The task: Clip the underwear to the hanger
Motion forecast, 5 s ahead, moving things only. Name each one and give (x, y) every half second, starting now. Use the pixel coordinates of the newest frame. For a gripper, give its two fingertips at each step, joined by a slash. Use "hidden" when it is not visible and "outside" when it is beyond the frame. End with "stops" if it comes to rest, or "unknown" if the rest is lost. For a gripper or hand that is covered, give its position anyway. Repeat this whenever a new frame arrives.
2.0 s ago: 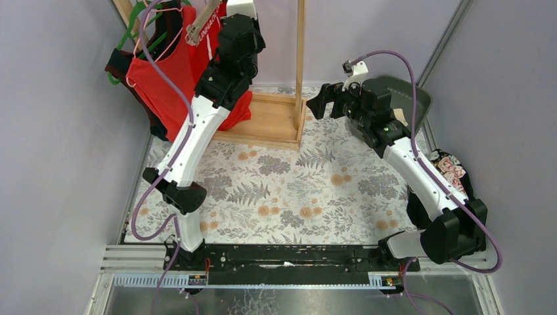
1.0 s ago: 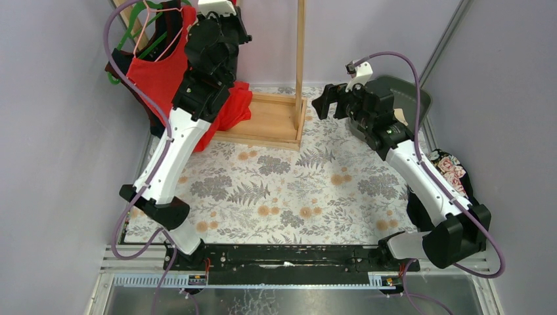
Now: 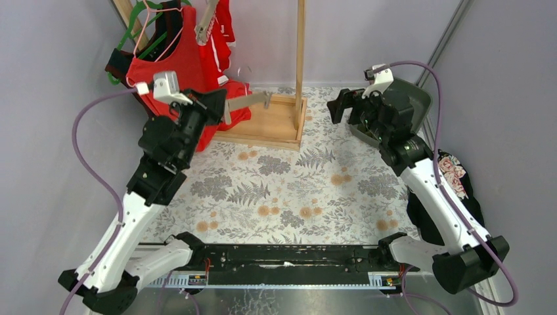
wooden clip hanger: (247, 102) (269, 189) (271, 213) (272, 217) (274, 215) (278, 210) (281, 201) (282, 181) (288, 171) (288, 164) (289, 164)
robot's left gripper: (224, 89)/(225, 89) (240, 122)/(240, 122) (248, 141)/(254, 140) (246, 147)/(266, 144) (236, 145)/(257, 138) (234, 145)/(255, 138) (232, 144)/(254, 137) (242, 152)/(262, 149) (253, 166)/(269, 163) (263, 167)/(274, 166) (267, 169)/(274, 168)
robot's right gripper: (329, 102)/(355, 97) (333, 121)/(358, 116) (306, 162)/(326, 154) (285, 219)/(301, 202) (274, 220)/(284, 207) (290, 203)/(291, 202) (296, 202)/(296, 197) (292, 176)/(290, 171) (300, 168)/(298, 163) (302, 163)/(300, 158) (301, 163)/(299, 157)

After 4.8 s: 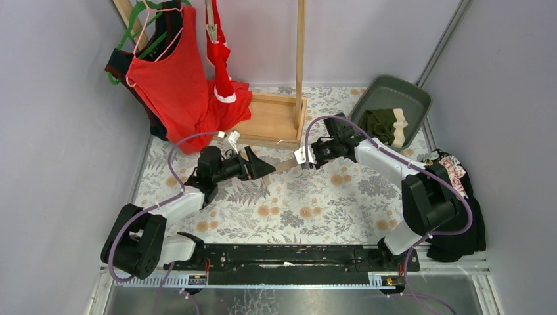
wooden clip hanger: (289, 164) (290, 164) (290, 163) (290, 162) (292, 164) (293, 162) (291, 144) (292, 138) (291, 138) (290, 134) (294, 132)
robot's left gripper: (265, 169)/(276, 168) (270, 170)/(274, 170) (273, 174)/(275, 174) (273, 172)/(276, 172) (272, 172)/(274, 172) (272, 182)/(274, 181) (275, 163)/(277, 163) (277, 159)/(279, 158) stops
robot's right gripper: (301, 162)/(300, 157) (301, 163)/(300, 158) (303, 161)/(301, 156) (302, 160)/(301, 155) (299, 162)/(297, 138) (296, 140)/(313, 128) (304, 154)/(316, 156) (294, 140)/(301, 148) (289, 127)/(292, 134) (287, 127)/(287, 127) (290, 126)/(291, 127)

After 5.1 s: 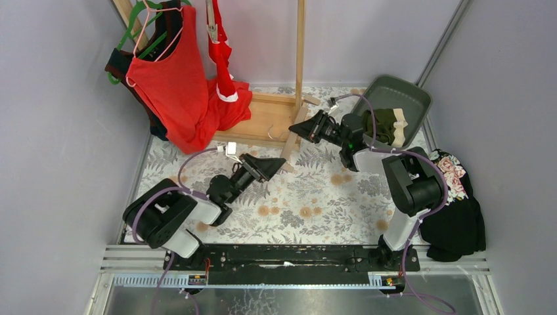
robot's left gripper: (280, 158)/(285, 158) (283, 161)/(287, 160) (284, 165)/(288, 163) (287, 163)/(290, 162) (290, 164)/(290, 164) (288, 162)/(288, 162) (288, 152)/(289, 152) (287, 156)/(288, 156) (286, 159)/(286, 159) (285, 161)/(286, 161) (281, 161)/(282, 160)
robot's right gripper: (290, 128)/(290, 129) (290, 130)/(291, 131) (290, 127)/(290, 127) (289, 128)/(289, 129) (288, 128)/(288, 129) (295, 125)/(301, 129) (352, 92)/(375, 101) (385, 116)/(405, 127) (386, 120)/(403, 130) (396, 129)/(396, 129) (394, 81)/(394, 81)

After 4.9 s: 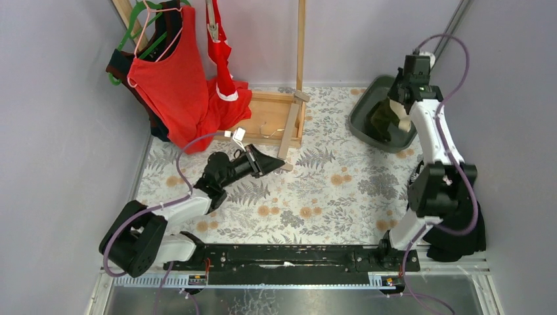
wooden clip hanger: (290, 130) (280, 126) (279, 129) (280, 134) stops
olive underwear with beige waistband: (389, 117) (380, 130) (354, 165) (341, 164) stops
robot's left gripper: (283, 161)/(284, 161) (276, 161)/(276, 161) (274, 164)/(275, 164) (276, 166)/(277, 166) stops
robot's right gripper: (394, 94)/(394, 94) (395, 96)/(395, 96) (337, 136)/(343, 136) (324, 127)/(344, 126) (323, 159)/(339, 160) (318, 159)/(334, 165) (323, 161)/(337, 166) (332, 162)/(334, 162) (332, 161)/(341, 163) (330, 160)/(342, 163) (327, 157)/(337, 160)

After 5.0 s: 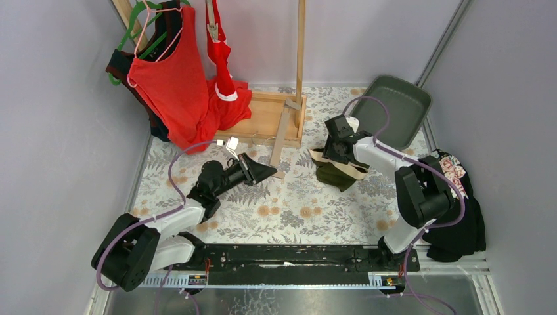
wooden clip hanger: (281, 137) (280, 138) (279, 131) stops
olive underwear with beige waistband: (340, 165) (341, 165) (338, 107) (340, 139) (344, 128) (348, 115) (345, 129) (327, 164) (317, 179) stops
robot's right gripper: (327, 157)/(337, 160) (334, 158)/(334, 158) (355, 89)/(355, 89) (345, 113)/(345, 113) (359, 103)/(359, 103) (348, 107)/(348, 107) (355, 92)/(355, 92) (299, 172)/(306, 169) (301, 154)/(320, 149) (312, 156)/(330, 154) (318, 157)/(334, 156)

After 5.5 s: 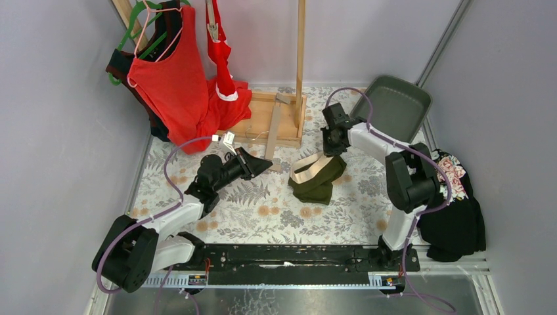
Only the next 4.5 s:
wooden clip hanger: (275, 131) (275, 131) (275, 131) (275, 130) (274, 128) (274, 128) (274, 128) (273, 128) (264, 125) (252, 120)
olive underwear with beige waistband: (317, 178) (316, 174) (316, 170) (323, 159) (350, 126) (333, 145) (338, 159) (316, 176) stops
robot's left gripper: (271, 163)/(272, 162) (271, 162)/(272, 162) (271, 162)/(272, 162) (271, 162)/(272, 161) (271, 160)/(272, 160) (270, 161)/(271, 161) (270, 161)/(271, 161) (271, 162)/(272, 162) (263, 156)/(264, 156) (253, 148)/(254, 148)
robot's right gripper: (328, 155)/(328, 155) (317, 151)/(337, 150) (328, 156)/(330, 156) (336, 123)/(336, 123) (346, 105)/(346, 105) (351, 116)/(351, 116) (345, 123)/(345, 123) (322, 154)/(339, 148) (296, 171)/(310, 161) (285, 170)/(300, 161)

